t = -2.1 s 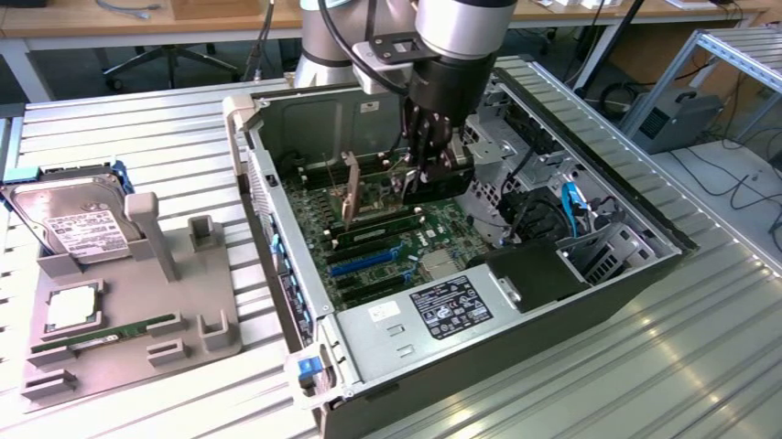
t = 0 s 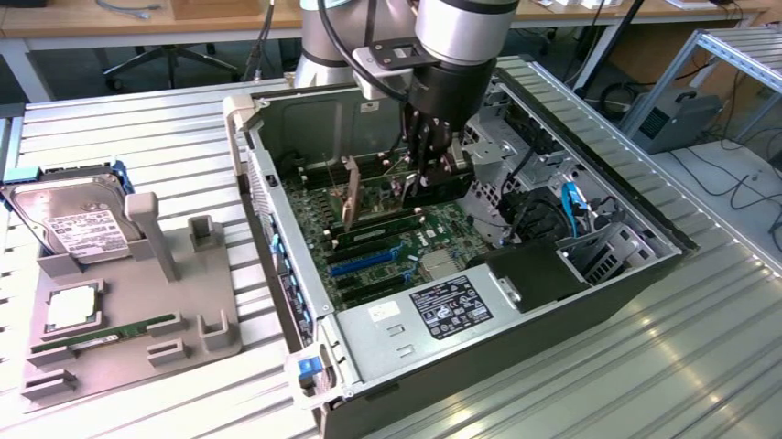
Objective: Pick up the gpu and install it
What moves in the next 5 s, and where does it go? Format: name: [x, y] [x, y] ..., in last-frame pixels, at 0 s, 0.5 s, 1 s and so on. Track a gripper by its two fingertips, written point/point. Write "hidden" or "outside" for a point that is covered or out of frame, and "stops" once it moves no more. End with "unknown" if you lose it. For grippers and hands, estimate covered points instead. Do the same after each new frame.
graphics card: [408, 189] [405, 193] [401, 196] [397, 199] [390, 201] [389, 202] [389, 204] [389, 206] stops
gripper: [414, 181]/[420, 191] [414, 182]/[420, 192] [413, 186]/[418, 196] [405, 189]/[410, 200] [395, 193]/[400, 203] [393, 194]/[399, 205] [394, 196]/[399, 207] [395, 198]/[400, 209] stops

